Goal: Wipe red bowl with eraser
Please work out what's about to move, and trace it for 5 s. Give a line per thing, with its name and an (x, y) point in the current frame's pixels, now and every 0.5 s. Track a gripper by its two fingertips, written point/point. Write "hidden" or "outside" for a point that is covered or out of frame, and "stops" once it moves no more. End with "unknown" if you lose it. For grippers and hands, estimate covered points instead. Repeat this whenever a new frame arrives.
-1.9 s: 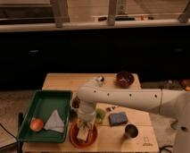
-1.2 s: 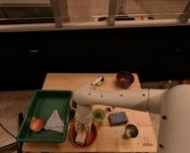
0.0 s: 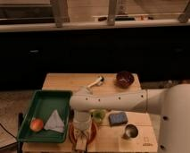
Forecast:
wooden block eraser: (81, 144) (78, 141) (75, 139) (79, 143) (82, 137) (78, 136) (77, 144) (84, 143) (84, 136) (76, 138) (79, 138)
robot's right gripper: (83, 141)/(81, 141) (83, 132)/(81, 131) (76, 133)/(75, 133) (79, 141)/(78, 141) (85, 135)/(84, 135) (80, 132)/(78, 132) (77, 141)/(76, 141) (87, 141)/(85, 141) (87, 132)/(85, 132) (77, 133)/(76, 134) (79, 141)/(77, 142)

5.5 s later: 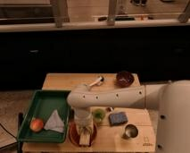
wooden block eraser: (85, 138) (82, 135) (81, 133) (81, 132) stops
robot's right gripper: (86, 136)/(85, 136) (82, 131)/(81, 131) (82, 130)/(81, 130) (83, 129)/(82, 129) stops

